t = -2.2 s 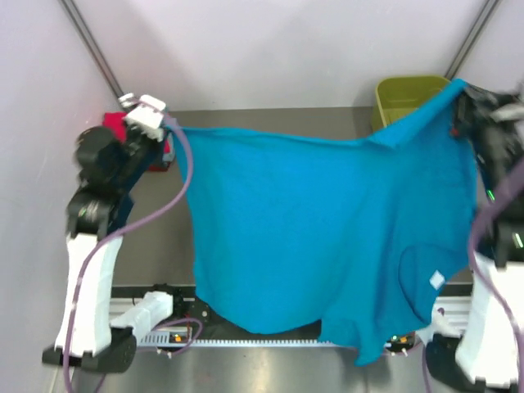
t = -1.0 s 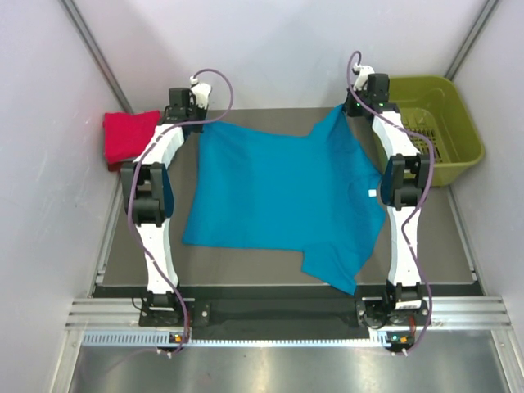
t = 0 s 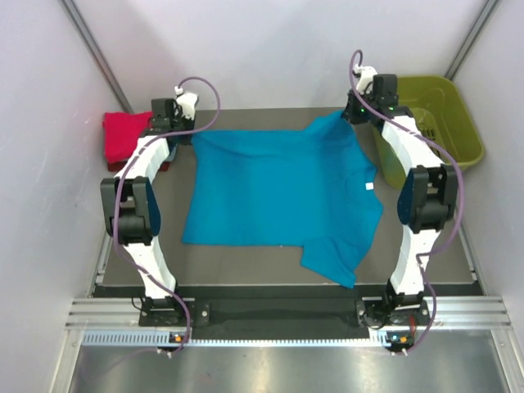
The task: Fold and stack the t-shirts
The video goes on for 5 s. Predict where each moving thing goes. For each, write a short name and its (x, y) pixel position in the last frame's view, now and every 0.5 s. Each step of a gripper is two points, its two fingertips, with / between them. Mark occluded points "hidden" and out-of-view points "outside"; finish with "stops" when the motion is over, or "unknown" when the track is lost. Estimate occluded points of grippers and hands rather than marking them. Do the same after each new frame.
turquoise t-shirt: (289, 192) (290, 199) (290, 205) (290, 209) stops
robot's left gripper: (191, 136)/(191, 136) (192, 151)/(192, 151) (189, 162)/(189, 162) (190, 173)/(190, 173) (186, 174)/(192, 175) (206, 173)/(211, 173) (215, 181)/(218, 180) (216, 181)/(220, 181) stops
robot's right gripper: (342, 116)/(342, 116) (348, 139)/(348, 139) (355, 153)/(355, 153) (354, 177)/(355, 177) (346, 173)/(355, 171) (328, 171)/(336, 170) (314, 170)/(322, 169) (320, 177)/(324, 176) (314, 186)/(316, 185) (315, 186)/(320, 185) (322, 164)/(326, 163)

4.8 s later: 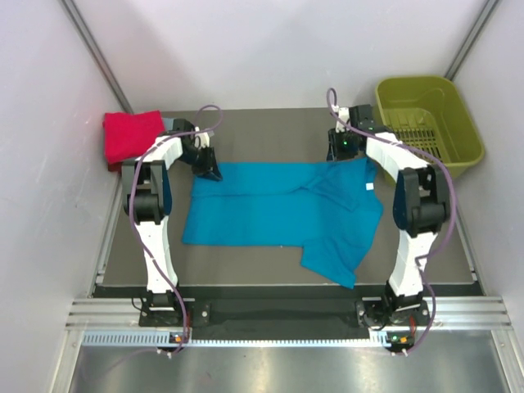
robot's right gripper: (328, 160)/(332, 159) (318, 170)/(322, 169) (319, 188)/(323, 187) (311, 194)/(318, 191) (317, 186)/(326, 182) (320, 186)/(320, 186) (307, 200)/(309, 199) (324, 186)/(333, 183) (346, 172)/(355, 171) (355, 170)/(364, 170) (352, 151)/(361, 150)

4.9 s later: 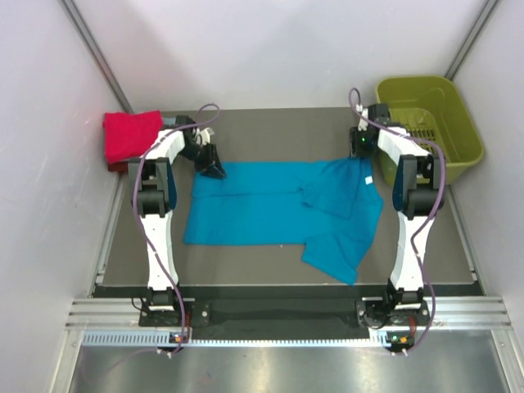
robot's left gripper: (221, 179)/(225, 177) (214, 167)/(220, 164) (191, 158)/(201, 157) (184, 167)/(194, 165) (193, 167)/(196, 166) (198, 165)/(198, 165) (196, 160)/(196, 160) (194, 155)/(194, 155) (185, 149)/(191, 148) (193, 188)/(201, 185) (192, 186)/(200, 183)
robot's right gripper: (352, 158)/(361, 157) (352, 147)/(361, 146) (350, 147)/(360, 146) (356, 141)/(369, 140) (350, 155)/(363, 153) (350, 153)/(352, 153) (348, 153)/(348, 153) (347, 148)/(349, 148) (345, 145)/(355, 139) (342, 249)/(343, 241) (354, 274)/(353, 266)

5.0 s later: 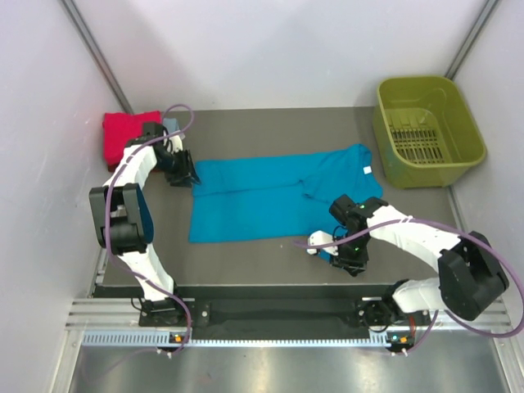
turquoise t-shirt: (293, 201) (293, 201) (293, 201) (293, 201) (293, 201) (293, 200) (295, 196) (294, 189) (291, 183) (290, 181) (289, 179)
robot's left gripper: (192, 186)/(200, 183) (191, 186)/(200, 183) (193, 211)/(202, 207) (187, 236)/(198, 229) (188, 248)/(197, 241) (193, 240)/(193, 240) (192, 219)/(192, 219) (192, 195)/(192, 195) (202, 179)/(202, 179) (201, 168)/(201, 168) (200, 170)/(200, 170)
robot's right gripper: (354, 274)/(352, 266) (354, 275)/(353, 267) (354, 264)/(354, 264) (355, 260)/(355, 260) (355, 259)/(355, 259) (354, 256)/(354, 256) (359, 239)/(359, 239) (360, 202)/(360, 202) (356, 166)/(356, 166) (354, 142)/(354, 142) (350, 141)/(350, 141)

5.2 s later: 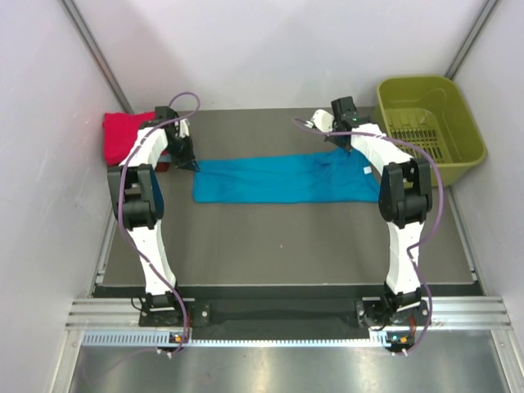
robot's left gripper: (198, 170)/(198, 170) (195, 172)/(196, 172) (194, 156)/(202, 153) (224, 191)/(231, 188) (224, 193)/(231, 190) stops
robot's right gripper: (351, 143)/(351, 143) (351, 142)/(352, 141) (343, 140)/(349, 134) (323, 179)/(327, 176) (322, 170)/(327, 167) (312, 140)/(318, 135) (331, 143)/(337, 138) (335, 150)/(341, 145) (336, 156)/(341, 150) (338, 157)/(338, 157) (336, 142)/(336, 142)

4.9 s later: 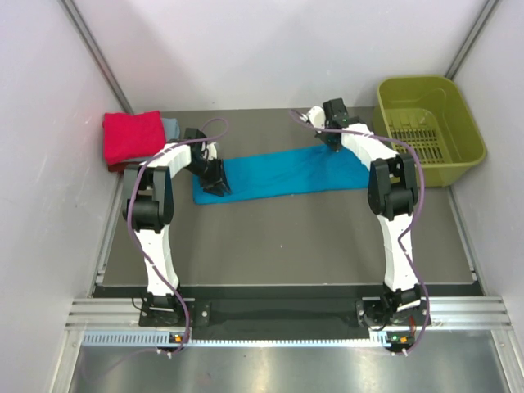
robot's left gripper: (223, 195)/(230, 192) (223, 195)/(230, 193) (222, 195)/(230, 192) (221, 195)/(229, 192) (220, 195)/(228, 192) (220, 195)/(228, 192) (220, 195)/(227, 193) (219, 195)/(227, 193) (216, 193)/(227, 190) (202, 166)/(218, 163) (185, 185)/(201, 181)
robot's right gripper: (337, 146)/(337, 146) (335, 133)/(337, 130) (335, 143)/(339, 139) (357, 160)/(364, 156) (365, 172)/(365, 172) (368, 177)/(374, 174) (373, 176)/(373, 176) (379, 180)/(379, 180) (373, 188)/(381, 185) (355, 155)/(364, 151) (342, 169)/(350, 166)

